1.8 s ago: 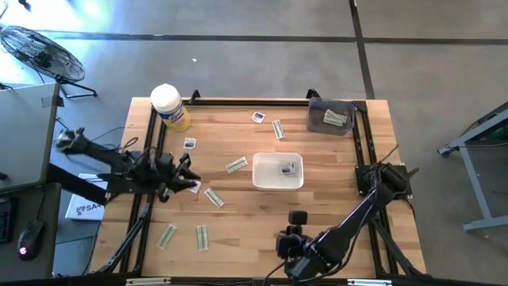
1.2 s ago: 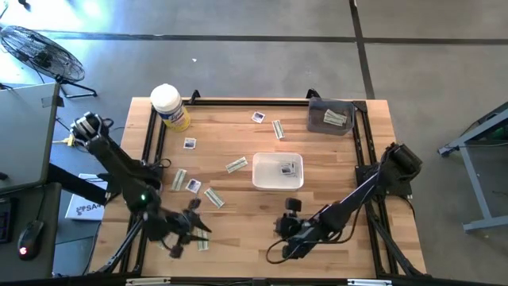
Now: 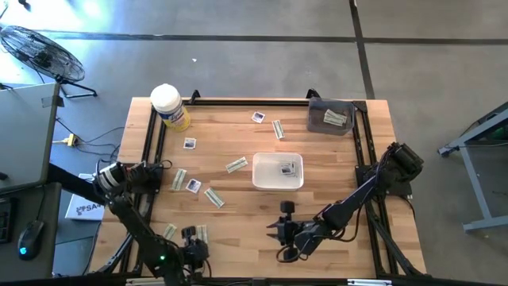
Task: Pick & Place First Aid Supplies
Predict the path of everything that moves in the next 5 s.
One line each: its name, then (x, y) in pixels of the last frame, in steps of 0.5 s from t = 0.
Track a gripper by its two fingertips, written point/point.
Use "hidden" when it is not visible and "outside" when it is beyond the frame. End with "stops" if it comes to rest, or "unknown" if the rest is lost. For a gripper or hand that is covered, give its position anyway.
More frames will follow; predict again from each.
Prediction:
wrapped adhesive bandage: (202, 238) (202, 238) (203, 237) (204, 237) (205, 236) (207, 235) (225, 230) (243, 232) (250, 236) (252, 238) (259, 227)
robot's left gripper: (208, 249)/(209, 256) (209, 242)/(210, 248) (208, 244)/(209, 250) (207, 245)/(209, 254) (208, 244)/(209, 253) (209, 245)/(209, 246) (227, 240)/(227, 240) (246, 246)/(246, 246) (251, 247)/(251, 247) (253, 245)/(253, 245) (239, 227)/(239, 234)
robot's right gripper: (267, 235)/(267, 229) (266, 236)/(266, 230) (266, 236)/(265, 230) (266, 238)/(265, 231) (266, 238)/(265, 231) (266, 239)/(266, 233) (263, 240)/(262, 233) (252, 250)/(251, 244) (253, 244)/(252, 238) (252, 238)/(252, 238) (261, 226)/(261, 226)

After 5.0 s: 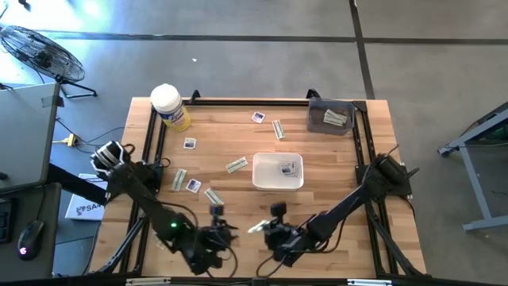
wrapped adhesive bandage: (259, 227) hidden hidden hidden hidden hidden (336, 116) stops
robot's left gripper: (239, 227)/(239, 234) (230, 197)/(231, 203) (229, 199)/(231, 205) (231, 192)/(233, 198) (235, 182)/(238, 187) (231, 184)/(234, 189) (225, 189)/(227, 195) (228, 200)/(230, 205) (223, 199)/(226, 205) (223, 199)/(227, 206) (222, 201)/(222, 201)
robot's right gripper: (261, 226)/(261, 226) (292, 161)/(292, 160) (326, 121)/(326, 121) (335, 112)/(335, 112) (340, 112)/(341, 111) (337, 117)/(339, 111) (301, 146)/(302, 140) (283, 173)/(283, 166) (271, 185)/(271, 178) (269, 186)/(269, 180) (267, 194)/(267, 187)

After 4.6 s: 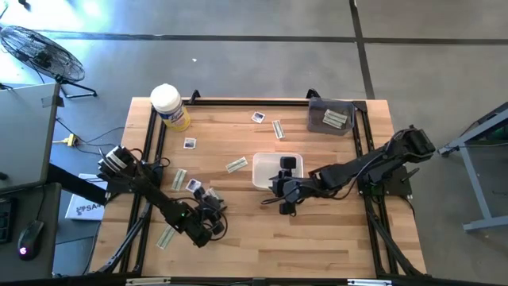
wrapped adhesive bandage: (216, 198) (223, 202) (230, 206) (237, 211) (241, 211) (245, 209) (247, 200) hidden hidden hidden hidden
robot's left gripper: (223, 200)/(226, 205) (223, 201)/(223, 201) (235, 219)/(235, 219) (242, 221)/(242, 221) (248, 219)/(248, 219) (247, 222)/(247, 223) (240, 197)/(239, 208) (234, 178)/(235, 189) stops
robot's right gripper: (269, 187)/(269, 180) (267, 195)/(266, 188) (258, 212)/(256, 206) (244, 218)/(242, 213) (243, 212)/(242, 208) (243, 204)/(243, 204) (251, 189)/(251, 189) (311, 135)/(311, 135) (338, 114)/(338, 114) (341, 113)/(341, 113) (345, 115)/(346, 112)

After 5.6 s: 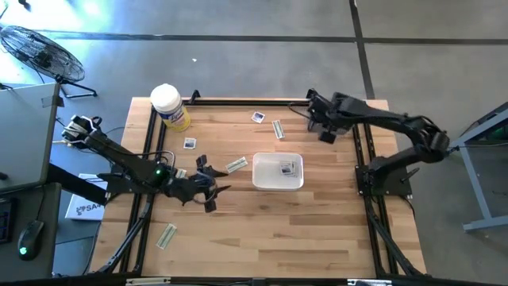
wrapped adhesive bandage: (237, 165) (237, 165) (237, 165) (236, 166) (235, 168) (236, 177) (238, 187) (238, 191) (241, 188) (243, 184) hidden
robot's left gripper: (229, 175)/(231, 185) (222, 160)/(226, 168) (227, 158)/(231, 165) (224, 165)/(227, 169) (226, 166)/(226, 166) (231, 179)/(231, 179) (232, 186)/(232, 186) (232, 190)/(232, 190) (234, 180)/(234, 183) (224, 168)/(225, 173) (224, 168)/(225, 174)
robot's right gripper: (330, 121)/(332, 116) (291, 140)/(292, 135) (282, 151)/(283, 145) (282, 151)/(283, 146) (269, 171)/(268, 166) (253, 189)/(251, 184) (247, 194)/(243, 188) (241, 189)/(240, 188) (241, 189)/(241, 189) (262, 162)/(262, 162) (326, 118)/(326, 118)

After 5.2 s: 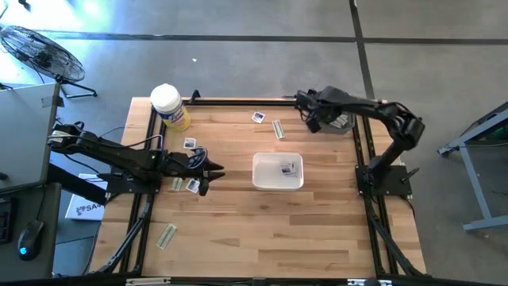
robot's right gripper: (333, 115)/(333, 115) (342, 115)/(343, 115) (337, 116)/(342, 112) (335, 119)/(342, 114) (336, 114)/(344, 109) (334, 113)/(339, 111) (343, 110)/(343, 110) (344, 116)/(345, 115) (338, 112)/(344, 107) (292, 118)/(298, 112) (257, 127)/(260, 121)

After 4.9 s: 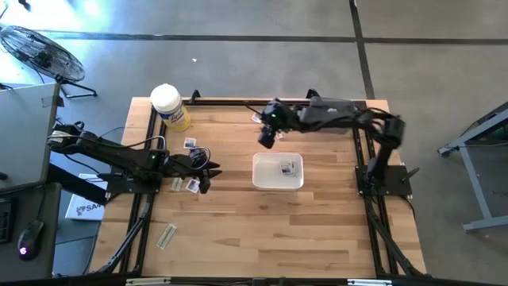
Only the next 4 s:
small square wipe packet: (258, 117) (258, 117) (258, 117) (265, 117) (266, 117) stops
robot's left gripper: (220, 166)/(222, 171) (219, 167)/(221, 172) (220, 164)/(222, 170) (220, 162)/(222, 168) (218, 164)/(221, 170) (218, 164)/(220, 170) (218, 164)/(220, 169) (217, 154)/(220, 159) (219, 149)/(223, 155)
robot's right gripper: (260, 129)/(264, 122) (259, 124)/(262, 117) (256, 122)/(258, 115) (266, 126)/(268, 120) (275, 125)/(276, 118) (266, 126)/(267, 119) (266, 128)/(267, 122) (272, 128)/(273, 123) (268, 126)/(269, 121)

